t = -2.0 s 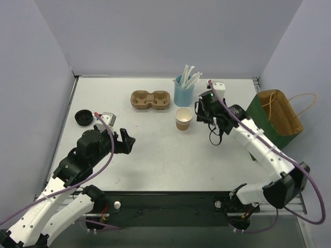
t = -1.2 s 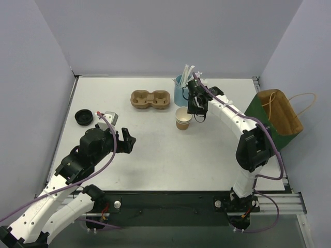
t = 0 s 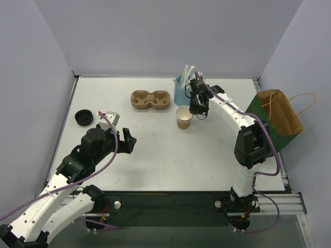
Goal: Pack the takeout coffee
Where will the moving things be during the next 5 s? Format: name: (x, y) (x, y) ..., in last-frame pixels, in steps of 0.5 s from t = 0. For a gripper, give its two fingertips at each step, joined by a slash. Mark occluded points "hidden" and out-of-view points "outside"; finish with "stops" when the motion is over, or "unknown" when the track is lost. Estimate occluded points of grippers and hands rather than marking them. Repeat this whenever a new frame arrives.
single brown paper cup: (184, 116) (184, 112) (185, 111) (185, 115) (187, 114) (188, 114) (183, 111) (181, 111) (181, 109) (180, 117) (178, 121)
stack of brown paper cups: (184, 119) (184, 115) (184, 114) (185, 118) (187, 118) (188, 117) (182, 114) (180, 114) (180, 112) (180, 120) (178, 125)
robot's left gripper: (119, 136)/(136, 139) (119, 136)/(136, 139) (120, 136)/(137, 140) (121, 137)/(137, 141) (122, 137)/(138, 141) (123, 138)/(139, 142) (123, 139)/(140, 143) (123, 137)/(140, 140) (141, 128)/(156, 127) (151, 124)/(162, 121) (158, 124)/(167, 120)
robot's right gripper: (193, 113)/(193, 113) (192, 109)/(192, 109) (194, 110)/(194, 110) (193, 113)/(193, 113) (193, 110)/(193, 110) (195, 111)/(195, 111) (191, 109)/(191, 109) (191, 110)/(191, 110) (190, 106)/(190, 106) (189, 112)/(189, 112) (187, 117)/(187, 117)

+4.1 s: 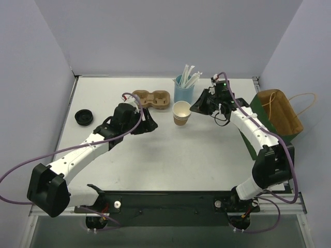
single brown paper cup: (182, 112) (179, 118) (178, 121) (176, 119) (176, 118) (176, 117) (176, 118) (176, 120) stops
stack of brown paper cups: (181, 115) (179, 122) (177, 124) (176, 123) (176, 122) (176, 121) (176, 122) (176, 123) stops
robot's left gripper: (145, 128)/(158, 125) (153, 123)/(163, 120) (159, 124)/(167, 120) (159, 124)/(168, 120) (160, 124)/(168, 120) (161, 123)/(169, 119) (162, 124)/(169, 119) stops
robot's right gripper: (191, 110)/(191, 110) (188, 116)/(188, 116) (187, 117)/(187, 117) (186, 116)/(186, 116) (186, 115)/(186, 115) (185, 114)/(186, 114) (185, 117)/(185, 117) stops

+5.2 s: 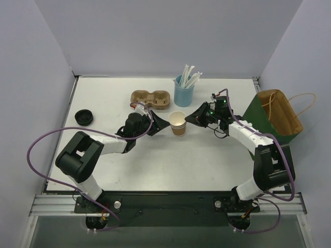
single brown paper cup: (177, 122) (177, 122) (178, 123) (179, 125) (180, 126) stops
stack of brown paper cups: (178, 126) (179, 125) (180, 126) (180, 127) (181, 128) (181, 128) (182, 128) (182, 128) (182, 128) (184, 129) (184, 129)
robot's left gripper: (164, 127)/(170, 123) (165, 129)/(172, 126) (159, 130)/(167, 128) (173, 116)/(179, 119) (181, 126)/(185, 130) (183, 128)/(186, 131) (181, 127)/(185, 130) (182, 127)/(185, 130) (182, 127)/(185, 129) (184, 126)/(184, 126) (184, 126)/(184, 126)

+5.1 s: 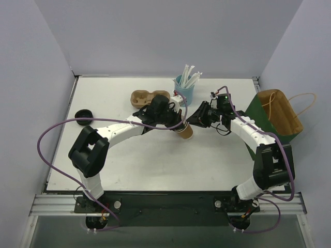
single brown paper cup: (183, 127) (183, 127) (183, 127) (183, 127) (182, 126) (181, 123) (180, 116) (162, 118) (148, 146) (154, 149) (156, 149)
stack of brown paper cups: (184, 129) (184, 129) (185, 129) (185, 129) (184, 129) (184, 128) (185, 128) (185, 128) (186, 127) (193, 125) (200, 125)
robot's left gripper: (184, 126)/(184, 126) (185, 126)/(185, 126) (184, 126)/(184, 126) (184, 126)/(184, 126) (182, 126)/(182, 126) (181, 122)/(181, 122) (185, 117)/(185, 117) (161, 116)/(161, 116) (151, 146)/(151, 146) (158, 152)/(158, 152) (159, 141)/(168, 146)
robot's right gripper: (188, 121)/(189, 122) (187, 123)/(189, 124) (187, 123)/(188, 124) (187, 122)/(189, 123) (186, 122)/(188, 123) (189, 120)/(190, 121) (199, 128)/(201, 129) (198, 122)/(203, 124) (190, 124)/(198, 125) (198, 125)/(201, 126) (205, 123)/(212, 123)

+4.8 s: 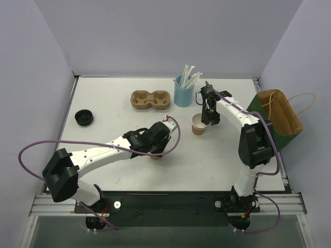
robot's left gripper: (160, 149)/(163, 151) (124, 114)/(137, 115) (71, 122)/(79, 115) (72, 126)/(76, 119) (73, 120)/(77, 115) (76, 122)/(79, 118) (78, 122)/(79, 121) (77, 121)/(78, 119) stops
robot's right gripper: (206, 124)/(210, 124) (200, 115)/(212, 116) (186, 133)/(198, 131) (176, 136)/(187, 133) (171, 136)/(182, 133) stops

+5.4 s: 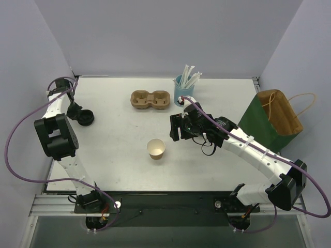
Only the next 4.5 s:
black cup lid: (85, 117) (86, 117) (86, 116) (87, 116) (87, 116) (86, 115) (86, 114) (84, 112) (88, 112) (101, 113)
robot's left gripper: (76, 120)/(78, 118) (75, 120)/(78, 118) (75, 121)/(78, 118) (76, 119)/(80, 116) (76, 119)/(79, 116) (76, 119)/(80, 117) (78, 120)/(79, 119) (77, 119)/(78, 119) (78, 117)/(79, 117) (98, 120)/(98, 119)
robot's right gripper: (171, 135)/(182, 132) (171, 135)/(182, 132) (171, 135)/(182, 132) (172, 135)/(183, 131) (172, 134)/(184, 131) (173, 133)/(184, 130) (173, 133)/(184, 130) (173, 133)/(184, 130) (157, 122)/(167, 119) (127, 104)/(135, 106)

